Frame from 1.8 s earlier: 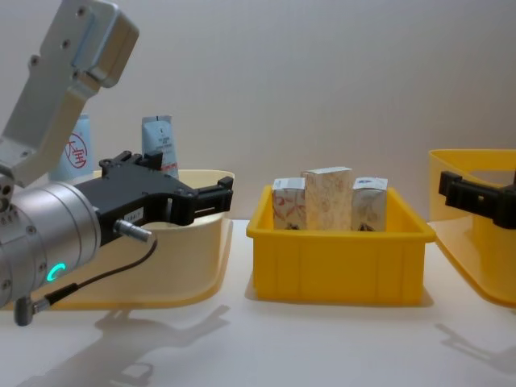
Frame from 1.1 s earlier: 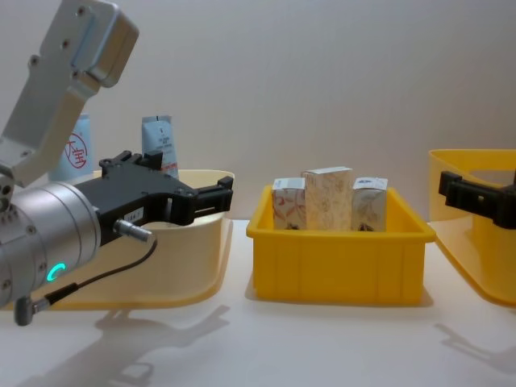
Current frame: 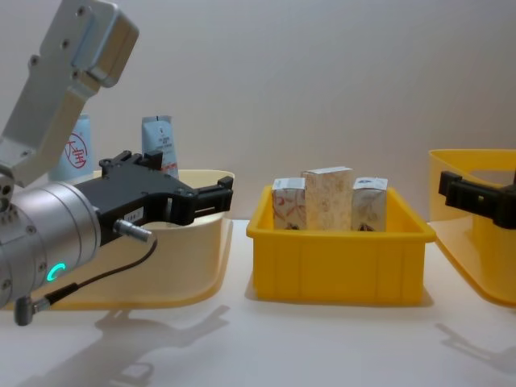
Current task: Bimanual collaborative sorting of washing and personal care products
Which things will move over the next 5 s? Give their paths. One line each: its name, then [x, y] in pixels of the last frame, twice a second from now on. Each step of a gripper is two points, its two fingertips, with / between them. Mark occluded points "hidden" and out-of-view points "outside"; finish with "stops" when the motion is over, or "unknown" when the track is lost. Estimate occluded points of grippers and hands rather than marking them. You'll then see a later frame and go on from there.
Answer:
light blue and white tube: [162, 190] [162, 190] [162, 190] [162, 190] [162, 190] [164, 190] [166, 190] [161, 168] [154, 140] [173, 104] [202, 68]
left gripper: [156, 161]/[227, 192] [155, 160]/[226, 190] [128, 161]/[199, 176] [109, 164]/[178, 166] [121, 171]/[183, 169] [138, 175]/[185, 174] [155, 180]/[187, 179] [152, 157]/[180, 155] [144, 128]/[171, 124] [164, 86]/[189, 80] [198, 44]/[218, 37]

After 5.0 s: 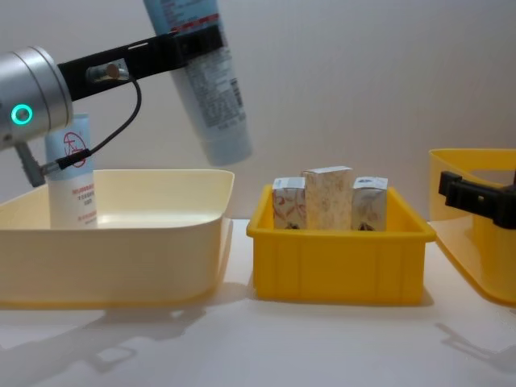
light blue and white tube: [202, 68] [260, 66] [325, 79] [343, 84] [361, 90] stops
left gripper: [198, 44]/[218, 37] [260, 36]/[279, 29] [333, 48]/[347, 43] [354, 53]/[368, 48] [376, 58]/[389, 53] [377, 59]/[390, 54] [378, 59]/[391, 55] [379, 60]/[392, 55] [379, 60]/[392, 55] [377, 60]/[394, 54] [375, 61]/[397, 53]
right gripper: [444, 183]/[514, 179] [444, 183]/[514, 179] [441, 185]/[514, 177] [437, 183]/[502, 173] [433, 181]/[489, 168] [428, 156]/[478, 145] [424, 131]/[468, 121] [396, 127]/[450, 116] [354, 138]/[428, 124] [333, 144]/[400, 131] [326, 148]/[368, 138]

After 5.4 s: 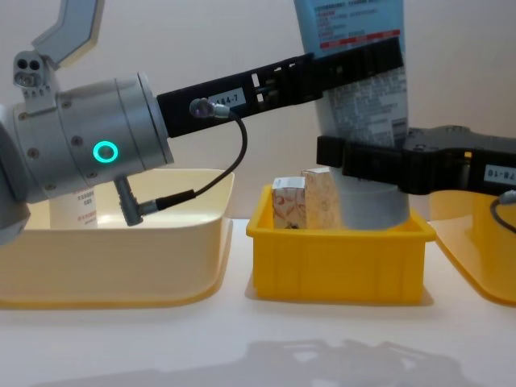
light blue and white tube: [360, 93] [380, 92] [429, 89] [510, 69] hidden hidden hidden hidden hidden [514, 153] hidden
left gripper: [373, 62]/[399, 52] [348, 69]/[408, 50] [332, 73]/[413, 49] stops
right gripper: [320, 151]/[343, 144] [340, 149]/[361, 143] [389, 146]/[407, 140] [485, 111]/[502, 109] outside outside outside outside [512, 144]/[514, 141] [510, 146]/[514, 142] [504, 115]/[514, 114]

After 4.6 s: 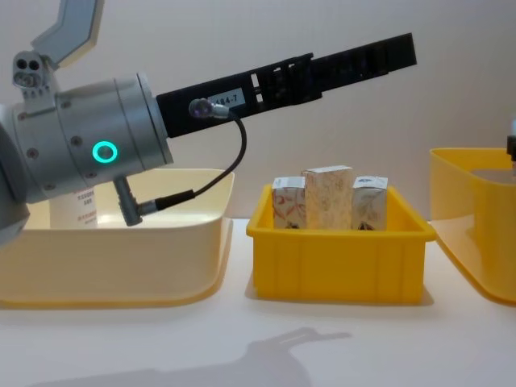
tall yellow basket with handle slots: [488, 222] [488, 222] [488, 222] [488, 222] [495, 206] [498, 213] stops
left gripper: [332, 73]/[413, 49] [332, 73]/[413, 49] [332, 73]/[413, 50] [332, 82]/[405, 67] [317, 112]/[378, 114] [273, 143]/[336, 156] [228, 155]/[294, 176] [185, 162]/[253, 189] [159, 161]/[229, 191] stops
right gripper: [510, 146]/[514, 143] [503, 107]/[514, 106] [498, 78]/[514, 79] [485, 93]/[514, 92] [449, 177]/[514, 172] [444, 185]/[514, 178] [444, 184]/[514, 178] [444, 183]/[514, 177] [445, 185]/[514, 179] [439, 187]/[510, 178] [416, 184]/[486, 174]

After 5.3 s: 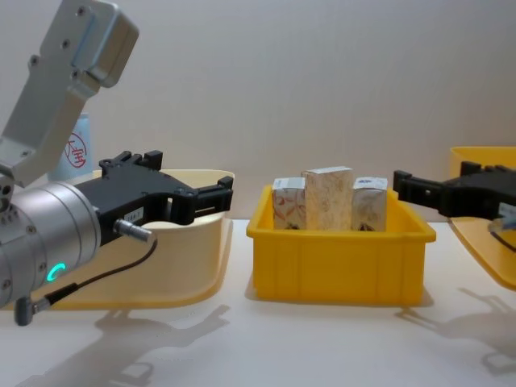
white patterned carton with blue mark: [368, 226] [368, 226] [368, 226] [368, 226] [368, 225] [367, 224] [365, 223] [370, 184] [382, 120] [438, 41] hidden
right gripper: [397, 181]/[464, 172] [371, 189]/[435, 178] [345, 197]/[405, 185] [339, 194]/[400, 182] [341, 190]/[397, 178] [347, 188]/[391, 179] [353, 186]/[384, 179] [359, 149]/[391, 141] [376, 85]/[409, 78] [436, 19]/[468, 16] outside

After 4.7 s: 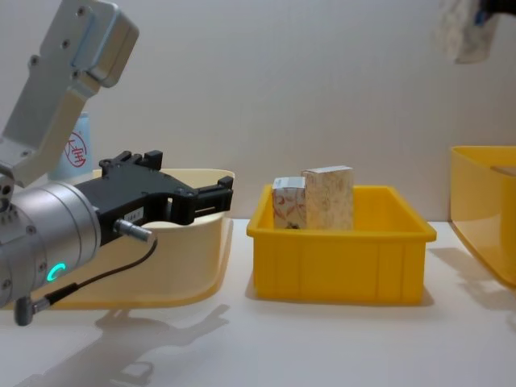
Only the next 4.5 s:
right gripper: [466, 0]/[498, 0] outside outside outside outside outside outside outside [505, 67]/[514, 69] [499, 76]/[514, 77]

